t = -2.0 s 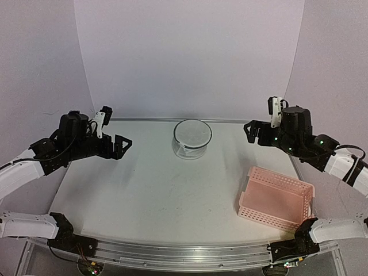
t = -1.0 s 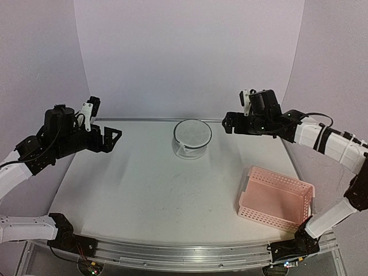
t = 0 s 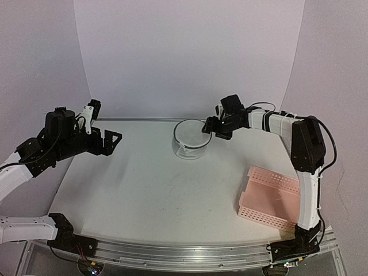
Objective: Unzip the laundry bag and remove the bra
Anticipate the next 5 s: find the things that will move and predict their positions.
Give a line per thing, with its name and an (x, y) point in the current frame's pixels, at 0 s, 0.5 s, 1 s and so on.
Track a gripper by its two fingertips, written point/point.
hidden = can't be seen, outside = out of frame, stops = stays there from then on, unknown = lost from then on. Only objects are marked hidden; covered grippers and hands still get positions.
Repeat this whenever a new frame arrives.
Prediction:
round white mesh laundry bag: (191, 139) (190, 143) (188, 149) (176, 161) (161, 173) (154, 173) (153, 174) (152, 173) (147, 175) (143, 176) (142, 176)
robot's left gripper: (100, 131)/(121, 137) (102, 134)/(123, 137) (114, 146)/(134, 147) (122, 169)/(138, 166) (129, 181)/(140, 172) (136, 183)/(144, 172) (138, 178)/(141, 171) (140, 173)/(140, 173) (135, 174)/(135, 174) (131, 172)/(131, 172) (130, 175)/(130, 175)
robot's right gripper: (203, 131)/(216, 135) (202, 134)/(205, 135) (201, 141)/(201, 141) (185, 149)/(185, 149) (170, 159)/(170, 159) (162, 158)/(162, 158) (163, 160)/(164, 161) (163, 159)/(163, 159) (173, 170)/(179, 174) (165, 175)/(176, 174) (145, 184)/(155, 181)

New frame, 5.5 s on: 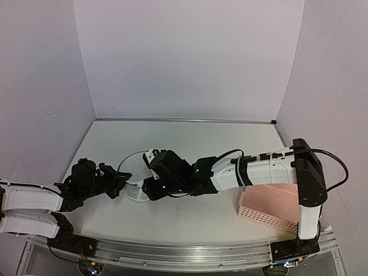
round white mesh laundry bag: (140, 176) (140, 176) (141, 176) (142, 177) (152, 177) (165, 175) (176, 170) (178, 171) (172, 171) stops
robot's left gripper: (130, 175)/(130, 175) (130, 176)/(130, 175) (130, 176)/(130, 175) (132, 175)/(132, 174) (142, 177)/(142, 177) (156, 169)/(157, 169) (165, 164)/(166, 163) (151, 156)/(159, 150) (133, 157)/(144, 149) (137, 186)/(147, 173) (154, 183)/(162, 170)
robot's right gripper: (143, 190)/(152, 186) (142, 190)/(148, 187) (147, 189)/(147, 189) (152, 191)/(152, 191) (167, 193)/(167, 193) (188, 189)/(188, 189) (201, 182)/(201, 182) (198, 188)/(198, 188) (184, 184)/(184, 184) (170, 186)/(170, 186) (168, 187)/(168, 187)

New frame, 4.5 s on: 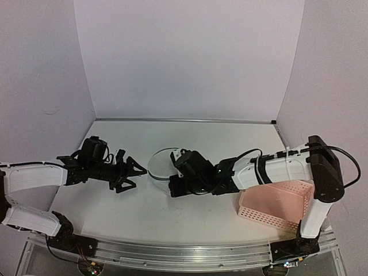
round white mesh laundry bag: (169, 171) (170, 171) (171, 171) (174, 173) (174, 174) (171, 166) (174, 162) (172, 164) (165, 163) stops
robot's left gripper: (136, 184)/(146, 172) (153, 184)/(162, 170) (160, 178)/(163, 172) (163, 175)/(163, 174) (162, 171)/(162, 170) (157, 163)/(157, 162) (158, 159)/(159, 159) (157, 151)/(160, 149) (137, 145)/(148, 140) (130, 163)/(141, 153) (149, 174)/(156, 161)
robot's right gripper: (170, 186)/(170, 186) (168, 187)/(168, 187) (168, 186)/(168, 186) (175, 190)/(175, 190) (190, 189)/(190, 189) (195, 177)/(195, 177) (190, 181)/(190, 181) (178, 182)/(178, 182) (170, 180)/(170, 180) (167, 179)/(167, 179) (166, 179)/(166, 179)

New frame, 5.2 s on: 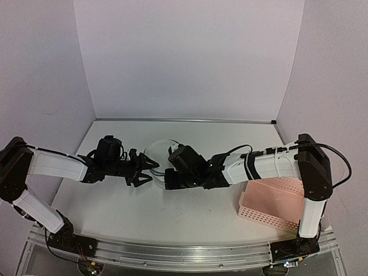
round white mesh laundry bag: (164, 163) (164, 164) (168, 167) (172, 172) (176, 174) (178, 170) (177, 160) (175, 162) (173, 165) stops
robot's left gripper: (152, 177)/(158, 165) (157, 176)/(159, 169) (161, 171)/(161, 170) (162, 175)/(163, 174) (164, 177)/(164, 177) (165, 170)/(165, 170) (159, 159)/(160, 159) (154, 162)/(156, 161) (141, 152)/(152, 147) (139, 160)/(150, 150) (157, 170)/(165, 156)
robot's right gripper: (167, 180)/(167, 180) (168, 181)/(168, 181) (172, 182)/(172, 182) (185, 186)/(185, 185) (199, 179)/(199, 179) (205, 173)/(205, 173) (196, 174)/(196, 174) (182, 186)/(182, 186) (179, 181)/(179, 181) (172, 174)/(172, 174) (169, 175)/(169, 175)

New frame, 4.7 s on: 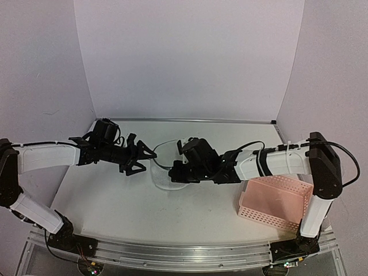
round white mesh laundry bag: (171, 164) (171, 164) (173, 166) (174, 169) (173, 172) (172, 175) (170, 175) (170, 170) stops
robot's left gripper: (146, 168)/(156, 156) (159, 173)/(168, 160) (164, 174)/(169, 167) (169, 170)/(169, 169) (169, 169)/(170, 168) (165, 174)/(165, 174) (161, 177)/(161, 177) (157, 170)/(157, 170) (153, 161)/(158, 159) (143, 156)/(153, 150) (154, 175)/(164, 166)
robot's right gripper: (170, 174)/(170, 174) (169, 175)/(169, 175) (172, 180)/(172, 180) (175, 183)/(175, 183) (185, 183)/(185, 183) (190, 183)/(190, 183) (198, 179)/(198, 179) (195, 182)/(195, 182) (183, 193)/(183, 192) (173, 185)/(173, 185) (169, 183)/(169, 183)

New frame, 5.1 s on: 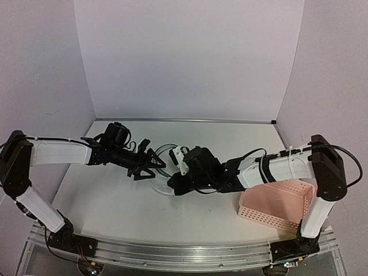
round white mesh laundry bag: (172, 170) (173, 170) (175, 171) (174, 172) (172, 171) (172, 171) (173, 174) (173, 174) (174, 175) (174, 175) (180, 172)
robot's left gripper: (156, 175)/(165, 166) (162, 177)/(168, 171) (166, 174)/(166, 173) (165, 172)/(165, 172) (164, 172)/(164, 171) (163, 173)/(164, 173) (162, 177)/(162, 177) (162, 178)/(162, 178) (162, 179)/(162, 178) (162, 179)/(162, 178) (154, 170)/(162, 165)
robot's right gripper: (169, 184)/(169, 184) (168, 187)/(168, 187) (170, 189)/(170, 189) (176, 189)/(176, 189) (175, 191)/(180, 189) (174, 184)/(185, 179) (197, 158)/(213, 154) (196, 171)/(209, 171) (189, 174)/(197, 177) (192, 177)/(192, 177) (196, 170)/(197, 170)

